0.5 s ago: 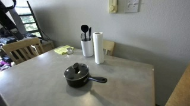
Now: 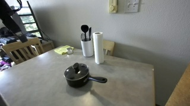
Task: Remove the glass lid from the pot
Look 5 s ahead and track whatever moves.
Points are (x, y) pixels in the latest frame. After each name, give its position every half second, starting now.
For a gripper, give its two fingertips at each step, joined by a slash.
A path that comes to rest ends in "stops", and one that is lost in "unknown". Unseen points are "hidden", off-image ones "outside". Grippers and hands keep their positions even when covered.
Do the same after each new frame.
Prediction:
gripper: (26, 40)/(25, 41) (47, 55)/(41, 53) (49, 54)/(44, 53) (67, 55)/(55, 55) (80, 57)/(66, 58) (79, 56)/(65, 58) (83, 64)/(70, 64) (84, 65)/(71, 64) (85, 68)/(73, 68) (84, 69)/(75, 69) (81, 69)/(76, 69)

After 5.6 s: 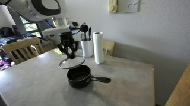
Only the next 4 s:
glass lid with black knob: (72, 62) (61, 57) (59, 60) (60, 65) stops
gripper: (75, 58)/(70, 58) (64, 52)/(59, 53) (57, 56)/(53, 57) (61, 65)/(57, 65) (60, 64)/(57, 64) (60, 64)/(57, 64) (62, 64)/(56, 63) (61, 57)/(53, 57) (57, 49)/(48, 50)

